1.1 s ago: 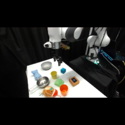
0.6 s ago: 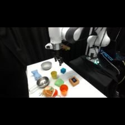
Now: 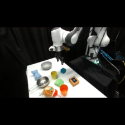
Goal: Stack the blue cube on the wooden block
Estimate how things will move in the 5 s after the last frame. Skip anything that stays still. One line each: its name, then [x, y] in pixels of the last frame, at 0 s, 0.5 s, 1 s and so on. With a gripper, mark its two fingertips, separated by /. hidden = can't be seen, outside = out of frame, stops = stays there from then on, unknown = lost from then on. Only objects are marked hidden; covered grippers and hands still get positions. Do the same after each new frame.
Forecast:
blue cube: [63, 71] [63, 71] [63, 71] [63, 71] [63, 71] [63, 71] [62, 71] [63, 71] [65, 70] [67, 69] [71, 69]
gripper: [58, 61]/[62, 64] [61, 63]/[65, 65] [62, 64]/[66, 67] [62, 66]/[66, 69] [62, 68]/[66, 70] [62, 68]/[66, 71] [62, 69]/[64, 71] [62, 69]/[64, 71] [64, 68]/[66, 70] [66, 67]/[68, 69] [69, 67]/[72, 70]

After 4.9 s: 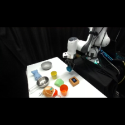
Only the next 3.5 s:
blue cube: [69, 69] [74, 71] [75, 74] [76, 76] [76, 78] [75, 78] stops
gripper: [68, 67]/[71, 69] [72, 69]/[76, 72] [76, 72]/[80, 75] [76, 74]/[80, 77] [74, 75]/[78, 79] [72, 74]/[78, 79] [72, 73]/[77, 78] [72, 70]/[79, 75]

